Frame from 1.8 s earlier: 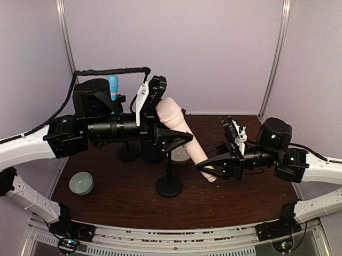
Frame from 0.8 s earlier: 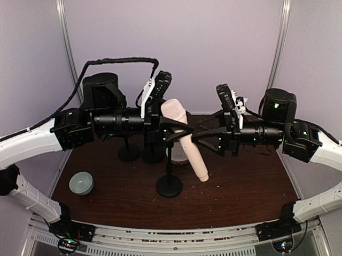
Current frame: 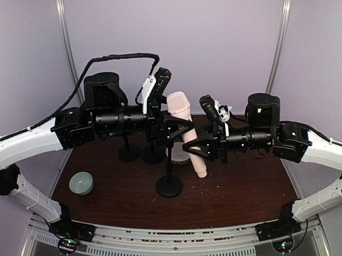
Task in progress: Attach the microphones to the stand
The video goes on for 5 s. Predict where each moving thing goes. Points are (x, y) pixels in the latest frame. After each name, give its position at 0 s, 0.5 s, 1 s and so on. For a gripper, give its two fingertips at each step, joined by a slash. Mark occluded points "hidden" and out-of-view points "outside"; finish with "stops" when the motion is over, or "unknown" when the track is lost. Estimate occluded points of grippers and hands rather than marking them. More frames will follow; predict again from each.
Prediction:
pink microphone: (187, 134) (196, 120) (204, 106) (201, 100) (182, 98) (163, 96) (157, 114) (153, 118) (156, 118) stops
black microphone stand: (169, 160) (169, 160) (169, 160) (169, 160) (169, 160) (169, 160) (169, 160) (169, 164) (168, 170) (172, 169) (174, 168)
robot's left gripper: (183, 108)/(193, 126) (184, 119)/(190, 140) (197, 130)/(202, 148) (205, 134)/(208, 147) (197, 133)/(200, 140) (158, 130)/(160, 138) (144, 143)/(146, 150) (144, 145)/(146, 152) (147, 146)/(150, 153) (150, 145)/(153, 152) (150, 145)/(153, 152)
robot's right gripper: (184, 145)/(186, 138) (198, 117)/(195, 111) (200, 108)/(196, 101) (200, 110)/(197, 103) (205, 121)/(203, 103) (192, 138)/(197, 127) (178, 141)/(183, 132) (176, 141)/(180, 134) (172, 154)/(175, 145) (179, 159)/(182, 149) (181, 158)/(186, 148)

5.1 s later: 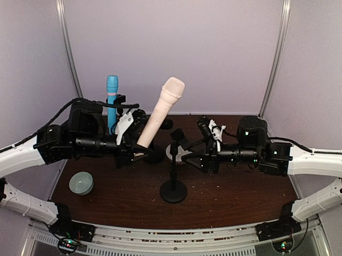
pink microphone: (158, 118) (153, 119) (149, 121) (143, 121) (140, 122) (139, 121) (140, 121) (145, 124) (144, 125) (140, 124) (139, 125)
black microphone stand: (174, 168) (174, 168) (174, 168) (174, 168) (173, 170) (174, 171) (170, 174) stops
robot's left gripper: (150, 146)/(153, 153) (150, 146)/(152, 153) (145, 148)/(147, 155) (137, 149)/(140, 156) (136, 150)/(139, 157) (137, 149)/(140, 156) (137, 149)/(140, 156) (141, 152)/(144, 159) (139, 150)/(142, 157) (136, 151)/(139, 158) (136, 152)/(139, 158)
robot's right gripper: (182, 158)/(187, 149) (189, 152)/(197, 141) (177, 138)/(189, 125) (167, 135)/(173, 128) (162, 141)/(166, 133) (164, 147)/(167, 136) (181, 146)/(189, 120) (182, 154)/(189, 132) (163, 157)/(171, 135) (160, 150)/(163, 139) (162, 162)/(166, 135)

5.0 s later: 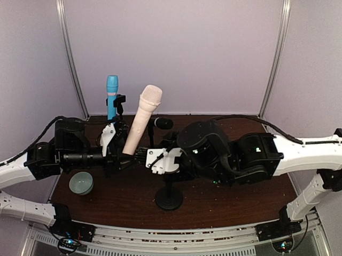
pink microphone: (139, 125) (139, 125) (142, 127) (144, 128) (147, 129) (143, 128) (139, 128) (141, 129) (142, 129) stops
robot's right gripper: (161, 162)/(165, 136) (194, 131)/(203, 112) (180, 149)/(183, 140) (177, 152)/(179, 145) (177, 161)/(178, 151) (197, 159)/(200, 134) (178, 157)/(177, 134) (175, 158)/(172, 141) (175, 158)/(172, 143) (176, 156)/(174, 147) (176, 155)/(175, 147)

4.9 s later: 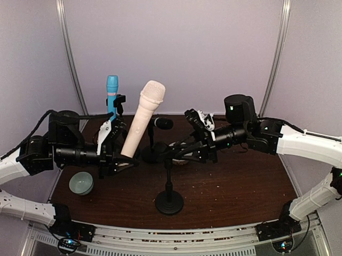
pink microphone: (141, 124) (157, 144) (160, 144) (158, 143) (161, 146) (161, 147) (179, 137) (203, 117) (215, 107) stops
black microphone stand: (168, 180) (168, 180) (168, 180) (168, 180) (168, 181) (168, 181) (179, 173) (203, 153) (214, 141) stops
robot's left gripper: (137, 155)/(139, 163) (148, 171)/(150, 178) (149, 168)/(153, 175) (149, 165)/(152, 172) (137, 144)/(149, 169) (160, 142)/(168, 160) (179, 139)/(183, 150) (219, 104)/(224, 112) (218, 102)/(226, 112) (190, 108)/(204, 124) (124, 124)/(141, 141)
robot's right gripper: (176, 155)/(175, 147) (175, 154)/(174, 146) (174, 151)/(174, 144) (176, 153)/(176, 138) (184, 152)/(185, 135) (196, 166)/(198, 150) (206, 164)/(214, 149) (250, 136)/(263, 127) (249, 140)/(266, 133) (250, 135)/(271, 129) (247, 122)/(271, 122)

